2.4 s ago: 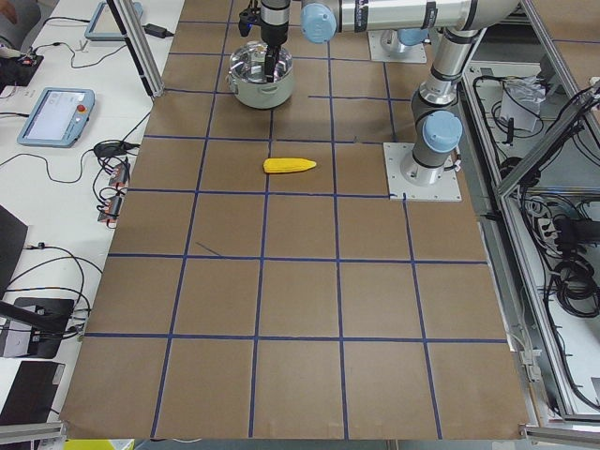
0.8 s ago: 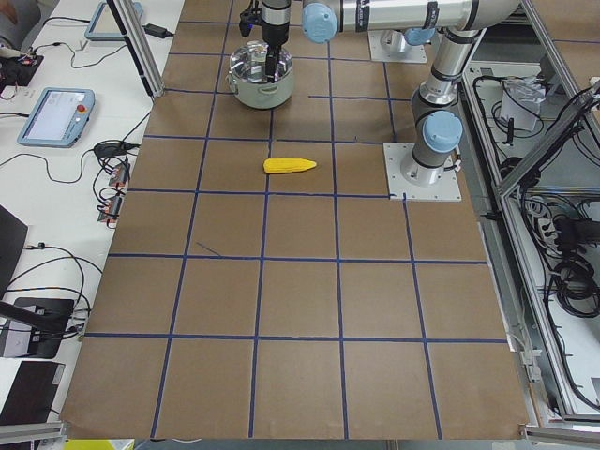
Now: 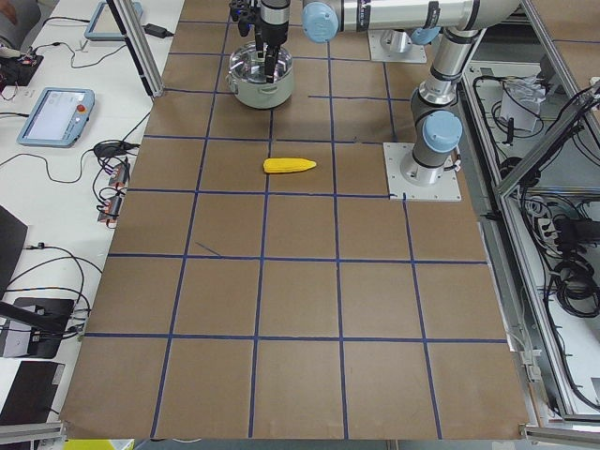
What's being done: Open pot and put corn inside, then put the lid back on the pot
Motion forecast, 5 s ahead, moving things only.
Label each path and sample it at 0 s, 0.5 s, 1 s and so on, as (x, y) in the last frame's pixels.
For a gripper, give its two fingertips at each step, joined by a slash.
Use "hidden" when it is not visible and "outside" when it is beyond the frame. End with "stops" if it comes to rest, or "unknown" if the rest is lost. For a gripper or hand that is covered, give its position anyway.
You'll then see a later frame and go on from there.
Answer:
robot's left gripper: (270, 83)/(275, 65) (270, 86)/(273, 67) (268, 83)/(272, 65) (268, 83)/(272, 65) (269, 84)/(272, 66) (272, 103)/(277, 84) (269, 135)/(273, 116) (271, 159)/(271, 139) (281, 166)/(278, 147) (282, 173)/(279, 154) (277, 176)/(275, 160)
robot's right gripper: (262, 58)/(262, 44) (261, 61)/(262, 49) (261, 56)/(261, 48) (258, 40)/(258, 32) outside outside outside stops

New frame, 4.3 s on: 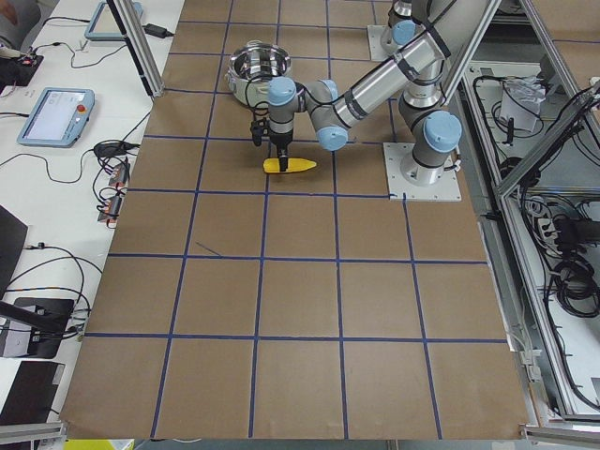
yellow corn cob: (288, 165) (287, 165) (286, 164) (281, 144) (274, 105) (267, 66) (263, 59) (260, 64) (258, 68) stops
robot's left gripper: (283, 171)/(280, 152) (279, 176)/(276, 158) (276, 174)/(274, 162) (271, 153)/(270, 148) (264, 93)/(263, 88) (256, 65)/(255, 60) (244, 62)/(244, 57) (244, 67)/(244, 63) (246, 75)/(245, 71) (247, 73)/(246, 65) (248, 74)/(246, 62)

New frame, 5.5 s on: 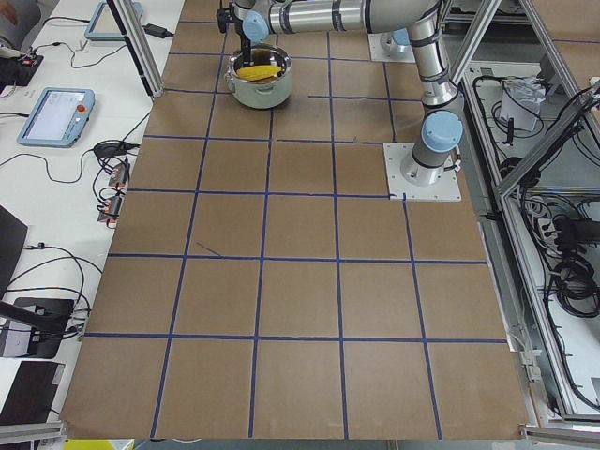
robot's left gripper: (245, 68)/(244, 52) (234, 72)/(236, 56) (242, 89)/(245, 70) (257, 98)/(259, 79) (269, 97)/(269, 78) (273, 97)/(274, 78) (272, 97)/(273, 78) (273, 92)/(274, 73) (283, 85)/(282, 65) (288, 82)/(287, 62) (296, 75)/(295, 56)
robot's right gripper: outside outside (267, 3)/outside (266, 30)/(266, 22) (262, 51)/(263, 43) (261, 55)/(261, 47) (260, 57)/(261, 50) (260, 58)/(261, 50) (261, 59)/(262, 51) (260, 59)/(262, 45) (265, 34)/(265, 19)

